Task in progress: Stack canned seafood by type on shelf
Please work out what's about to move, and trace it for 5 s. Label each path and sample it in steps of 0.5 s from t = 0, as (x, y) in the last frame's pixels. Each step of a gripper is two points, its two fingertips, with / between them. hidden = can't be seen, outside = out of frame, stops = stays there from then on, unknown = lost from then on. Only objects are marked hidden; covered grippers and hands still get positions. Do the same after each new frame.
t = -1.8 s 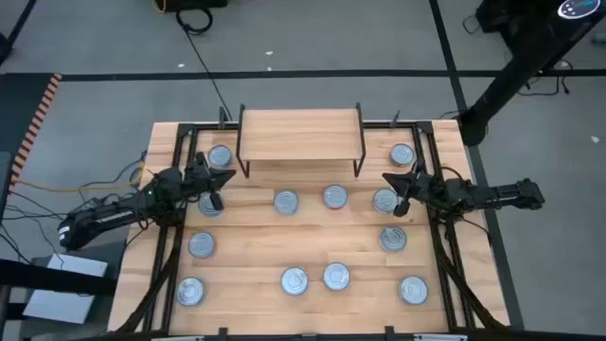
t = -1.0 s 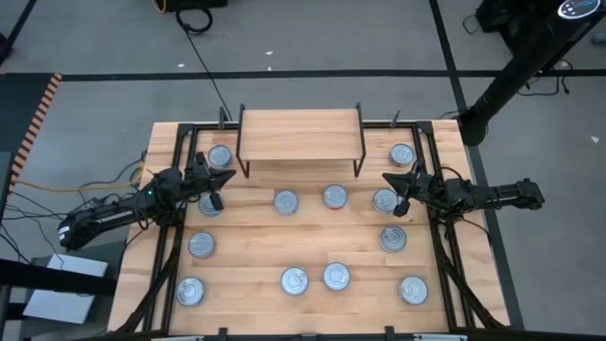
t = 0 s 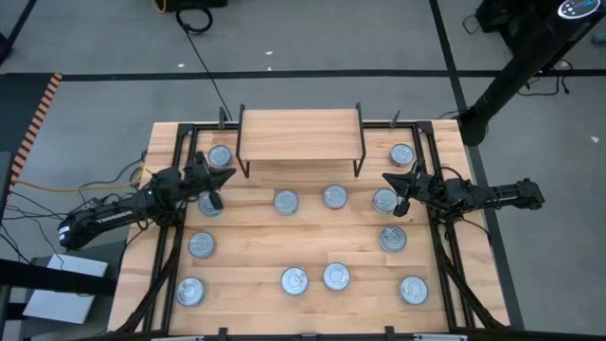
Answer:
robot's left gripper: (237, 171)/(237, 172) (229, 158)/(229, 159) (217, 153)/(217, 153) (235, 163)/(235, 163) (263, 174)/(263, 175) (279, 201)/(279, 202) (294, 211)/(294, 211) (321, 222)/(321, 223) (333, 229)/(333, 230) (336, 244)/(336, 245) (333, 260)/(333, 261)

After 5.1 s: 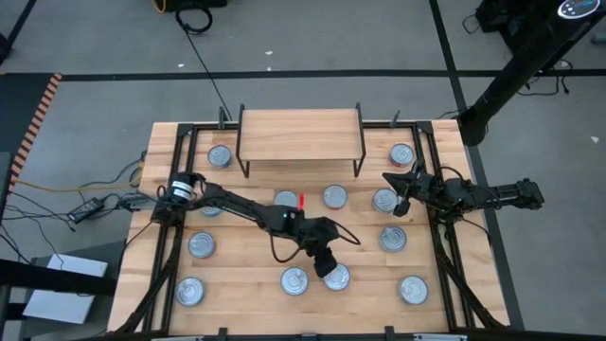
round seafood can with red label: (336, 277) (336, 275) (336, 273) (335, 271) (336, 272) (333, 276) (340, 256) (349, 256) (359, 261) (359, 252) (353, 247)
robot's left gripper: (333, 260)/(334, 262) (332, 264)/(334, 269) (329, 259)/(331, 264) (330, 249)/(333, 254) (325, 258)/(328, 263) (328, 264)/(328, 264) (336, 245)/(336, 245) (348, 233)/(348, 233) (354, 249)/(354, 249) (355, 239)/(355, 239) (356, 218)/(356, 218)
robot's right gripper: (382, 174)/(383, 173) (382, 174)/(383, 173) (383, 174)/(383, 173) (383, 174)/(383, 173) (383, 173)/(383, 172) (383, 174)/(383, 173) (383, 174)/(383, 173) (383, 174)/(383, 173) (383, 174)/(383, 173) (386, 171)/(386, 170) (399, 179)/(399, 178)

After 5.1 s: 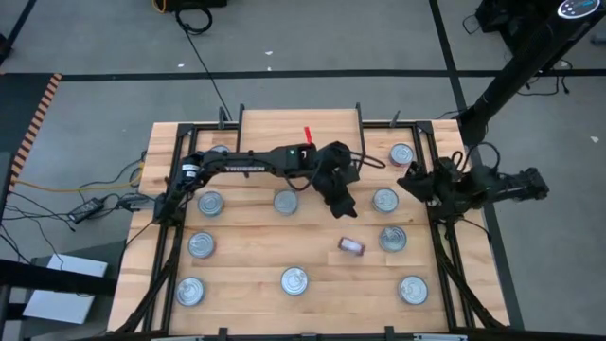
round seafood can with red label: (351, 246) (356, 257) (357, 257) (357, 258) (353, 254) (350, 250) (352, 250) (354, 249) (354, 250) (353, 250) (349, 252)
robot's left gripper: (355, 215)/(355, 215) (339, 222)/(339, 222) (342, 232)/(342, 232) (361, 232)/(361, 232) (340, 222)/(340, 222) (303, 215)/(303, 215) (279, 212)/(279, 212) (272, 210)/(272, 210) (273, 202)/(273, 202) stops
robot's right gripper: (396, 183)/(395, 182) (372, 222)/(371, 216) (364, 249)/(367, 239) (374, 252)/(377, 238) (374, 255)/(377, 242) (361, 256)/(366, 244) (347, 257)/(354, 246) (338, 250)/(342, 244) (348, 251)/(352, 247) (347, 260)/(359, 245) (346, 259)/(355, 248)

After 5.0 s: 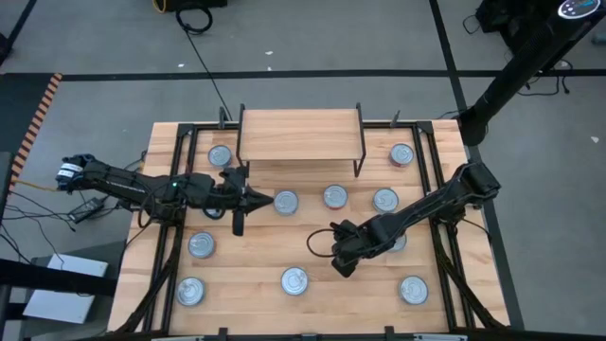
round seafood can with red label: (349, 252) (347, 251) (339, 204) (330, 156) (326, 128) stops
robot's left gripper: (274, 201)/(274, 201) (274, 201)/(274, 201) (274, 196)/(274, 196) (273, 183)/(273, 183) (271, 174)/(271, 175) (270, 174)/(271, 174) (270, 173)/(271, 174) (268, 169)/(269, 169) (271, 161)/(271, 161) (271, 150)/(271, 151) (268, 143)/(268, 143)
robot's right gripper: (346, 259)/(355, 248) (343, 260)/(349, 253) (325, 197)/(331, 194) (324, 135)/(330, 135) (326, 130)/(334, 130) (331, 132)/(342, 132) (335, 126)/(345, 124) (328, 124)/(328, 123) (320, 125)/(320, 124) (323, 131)/(323, 131) (333, 130)/(333, 130)

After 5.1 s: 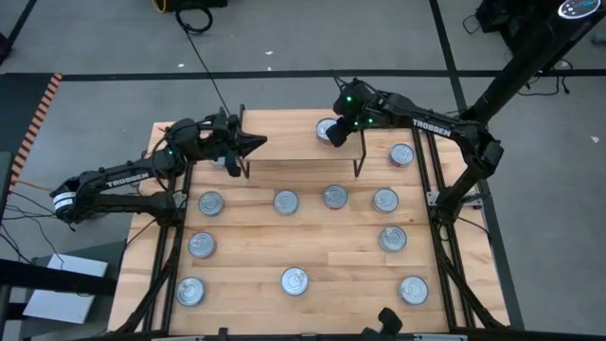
round seafood can with red label: (328, 131) (339, 123) (342, 120) stops
robot's left gripper: (267, 140)/(267, 140) (267, 138)/(267, 138) (268, 139)/(268, 139) (268, 139)/(268, 139) (268, 142)/(268, 142) (268, 144)/(268, 144) (266, 173)/(266, 174) (251, 218)/(251, 218) (224, 269)/(224, 269) (202, 288)/(202, 289) (200, 285)/(198, 290)
robot's right gripper: (336, 128)/(336, 128) (345, 118)/(345, 117) (349, 112)/(350, 112) (344, 114)/(344, 114) (340, 116)/(340, 116) (342, 116)/(342, 116) (349, 149)/(349, 149) (359, 159)/(359, 159) (366, 160)/(366, 160) stops

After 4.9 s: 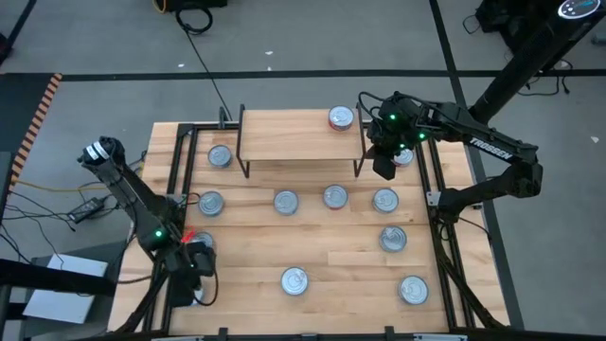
round silver-lidded seafood can: (190, 291) (191, 293) (193, 300) (198, 311) (207, 311) (214, 311) (216, 310) (218, 308) (225, 301) (238, 282) (250, 256)
robot's left gripper: (200, 287)/(199, 290) (198, 275)/(197, 284) (198, 287)/(197, 288) (201, 298)/(201, 298) (223, 292)/(223, 293) (225, 300)/(225, 300) (219, 307)/(219, 307) (215, 300)/(215, 300) (227, 288)/(227, 288) (236, 269)/(236, 269) (255, 237)/(255, 237)

